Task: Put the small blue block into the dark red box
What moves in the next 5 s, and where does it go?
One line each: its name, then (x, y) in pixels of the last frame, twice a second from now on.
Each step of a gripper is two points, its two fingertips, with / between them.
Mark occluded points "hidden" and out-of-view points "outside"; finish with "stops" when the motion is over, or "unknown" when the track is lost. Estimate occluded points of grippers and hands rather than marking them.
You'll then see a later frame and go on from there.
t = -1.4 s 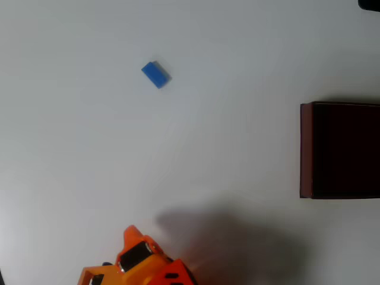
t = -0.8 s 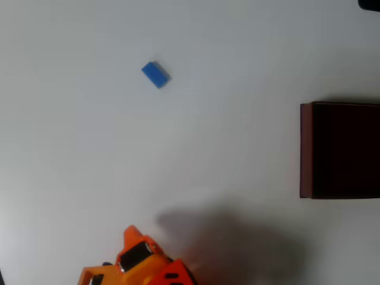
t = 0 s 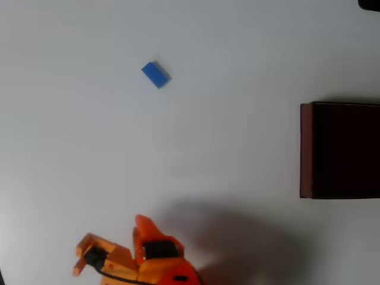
gripper: (138, 230)/(139, 223) (164, 217)/(176, 205) (165, 181)/(181, 167) (158, 147)/(176, 132) (150, 119)/(167, 103) (147, 98)/(163, 82) (147, 91)/(163, 75) (158, 91)/(174, 77) (152, 91)/(166, 79) (150, 87)/(156, 83) (211, 112)/(217, 107)

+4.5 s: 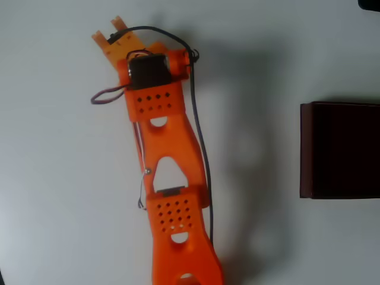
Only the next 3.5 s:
gripper: (150, 87)/(156, 83) (211, 112)/(217, 107) (326, 180)/(333, 177) (363, 176)/(370, 175) (354, 171)/(372, 166) (286, 181)/(305, 166) (170, 221)/(170, 215) (143, 228)/(143, 228)

